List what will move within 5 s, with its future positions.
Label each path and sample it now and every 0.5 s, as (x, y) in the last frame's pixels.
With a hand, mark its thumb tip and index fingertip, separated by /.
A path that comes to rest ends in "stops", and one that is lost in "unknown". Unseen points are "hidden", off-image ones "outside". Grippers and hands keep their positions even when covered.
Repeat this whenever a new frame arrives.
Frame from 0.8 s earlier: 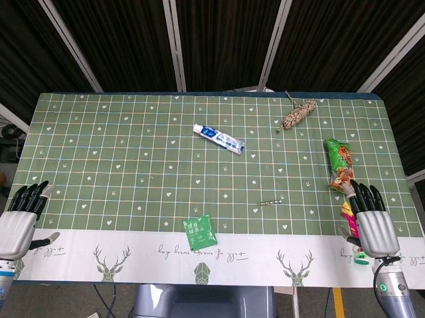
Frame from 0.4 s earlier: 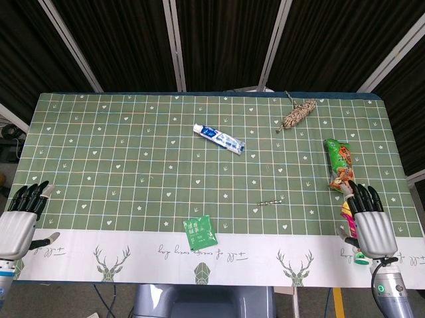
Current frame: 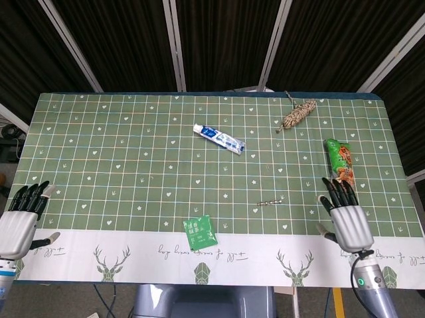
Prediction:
small beaded metal rod: (270, 203) (270, 203) (270, 203) (270, 203) (270, 203) (268, 203) (263, 194) (269, 178) (274, 163) (264, 164) (260, 163)
right robot hand: (317, 226)/(319, 198) (290, 217)/(290, 198) (275, 212)/(274, 199) (267, 209)/(266, 199) (262, 207)/(261, 199) (260, 207)/(259, 200) (255, 199)/(255, 193) (263, 181)/(264, 176) (270, 164)/(272, 160) (260, 164)/(262, 160) (256, 164)/(258, 159)

